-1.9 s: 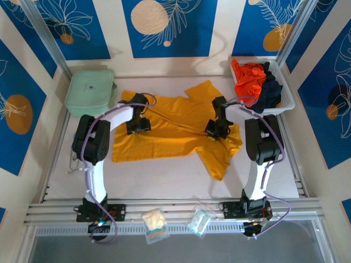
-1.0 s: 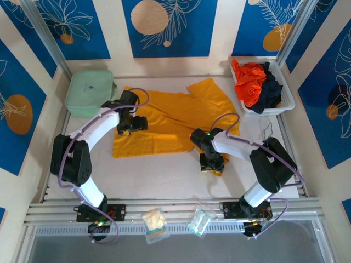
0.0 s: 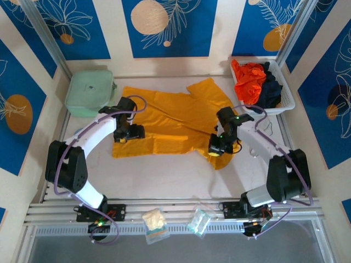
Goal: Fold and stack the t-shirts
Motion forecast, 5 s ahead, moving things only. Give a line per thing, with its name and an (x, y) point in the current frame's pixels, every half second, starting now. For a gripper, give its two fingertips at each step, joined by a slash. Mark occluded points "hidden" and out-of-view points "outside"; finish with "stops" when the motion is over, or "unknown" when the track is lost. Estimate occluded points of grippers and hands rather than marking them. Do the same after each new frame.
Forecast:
yellow-orange t-shirt: (180, 124) (180, 123) (180, 123) (180, 123) (180, 123) (180, 124) (180, 127) (180, 127) (181, 127) (181, 127) (180, 133)
robot's left gripper: (124, 140)/(140, 137) (125, 142)/(141, 140) (125, 142)/(141, 140) (125, 144)/(141, 142) (125, 144)/(141, 142) (125, 144)/(141, 142) (127, 147)/(142, 146) (127, 148)/(142, 146) (124, 151)/(139, 149) (126, 148)/(141, 146) (119, 162)/(135, 159)
robot's right gripper: (211, 154)/(211, 154) (215, 143)/(220, 144) (209, 151)/(215, 150) (207, 154)/(214, 153) (207, 151)/(208, 151) (198, 157)/(198, 157) (181, 173)/(188, 173) (210, 160)/(213, 161) (218, 158)/(219, 158) (222, 151)/(222, 151) (230, 162)/(231, 162)

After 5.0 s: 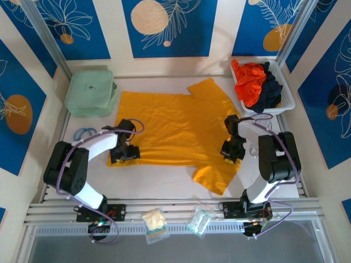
yellow-orange t-shirt: (180, 133) (177, 137) (177, 137) (179, 132) (181, 127) (181, 126) (180, 127) (181, 129) (182, 135) (183, 140) (183, 140)
robot's left gripper: (119, 162)/(135, 159) (116, 167)/(133, 163) (120, 147)/(132, 145) (120, 165)/(128, 164) (121, 146)/(128, 145) (122, 132)/(132, 131) (131, 110)/(143, 110) (132, 116)/(142, 116) (136, 136)/(146, 135) (134, 138)/(145, 137) (119, 116)/(127, 115)
robot's right gripper: (230, 162)/(231, 162) (226, 156)/(231, 158) (223, 149)/(226, 150) (222, 170)/(223, 170) (224, 149)/(224, 149) (218, 133)/(222, 134) (209, 109)/(217, 109) (214, 111)/(215, 111) (222, 121)/(222, 121) (223, 127)/(224, 127) (222, 119)/(226, 119)

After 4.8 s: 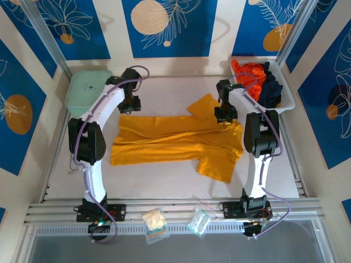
robot's left gripper: (127, 112)/(135, 111) (114, 120)/(122, 119) (117, 118)/(125, 118) (120, 118)/(124, 118) stops
robot's right gripper: (222, 123)/(226, 123) (221, 126)/(224, 126) (219, 129)/(222, 128) (218, 129)/(222, 129) (215, 98)/(223, 98) (218, 107)/(223, 107) (217, 116)/(217, 116) (209, 121)/(215, 121) (221, 101)/(228, 102) (218, 108)/(225, 109) (220, 110)/(223, 111)

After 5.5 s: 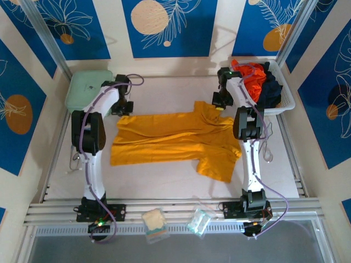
yellow-orange t-shirt: (182, 140) (177, 107) (184, 111) (174, 134) (165, 156) (169, 146) (175, 134) (174, 131) (174, 134) (174, 139) (174, 142)
robot's left gripper: (126, 116)/(126, 116) (105, 70)/(106, 70) (58, 92)/(59, 92) (20, 119)/(21, 119) (28, 86)/(29, 86) (97, 88)/(98, 88) (117, 88)/(118, 88) (118, 87)/(119, 87) (114, 95)/(114, 95) (113, 103)/(113, 103) (114, 114)/(114, 114)
robot's right gripper: (219, 109)/(219, 109) (243, 62)/(243, 62) (295, 87)/(295, 87) (285, 120)/(286, 120) (271, 82)/(271, 82) (230, 66)/(230, 66) (216, 76)/(216, 76) (218, 81)/(218, 81) (224, 88)/(224, 88) (226, 104)/(226, 104) (224, 120)/(224, 120)

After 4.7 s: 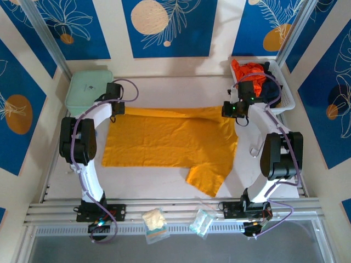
robot's left gripper: (114, 109)/(114, 109) (111, 116)/(116, 116) (97, 104)/(116, 102) (86, 104)/(108, 101) (84, 110)/(106, 107) (85, 111)/(107, 107) (85, 112)/(107, 108) (88, 115)/(110, 111) (89, 124)/(110, 118) (96, 166)/(106, 160) (98, 165)/(104, 160)
robot's right gripper: (224, 112)/(224, 112) (223, 124)/(223, 124) (212, 136)/(219, 137) (202, 118)/(208, 118) (200, 115)/(205, 115) (201, 117)/(201, 117) (199, 118)/(199, 118) (188, 133)/(192, 133) (192, 131)/(197, 131) (201, 128)/(206, 128) (199, 132)/(204, 131)

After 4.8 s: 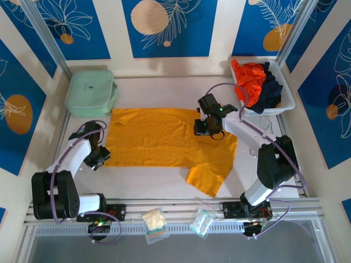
yellow-orange t-shirt: (174, 142) (174, 142) (173, 143) (173, 143) (173, 143) (174, 143) (174, 142) (174, 141) (174, 136) (172, 131) (172, 129)
robot's left gripper: (98, 167)/(104, 162) (101, 166)/(106, 162) (103, 165)/(105, 164) (104, 164)/(104, 164) (104, 163)/(105, 163) (107, 158)/(108, 158) (109, 153)/(109, 153) (109, 153)/(110, 152) (108, 148)/(108, 147) (104, 138)/(105, 138) (106, 136)/(107, 136)
robot's right gripper: (198, 132)/(203, 132) (200, 130)/(205, 130) (202, 125)/(206, 125) (208, 130)/(215, 122) (217, 195)/(213, 184) (215, 201)/(211, 191) (214, 196)/(212, 191) (213, 185)/(213, 185) (213, 153)/(213, 153) (215, 125)/(215, 125) (211, 118)/(211, 118)

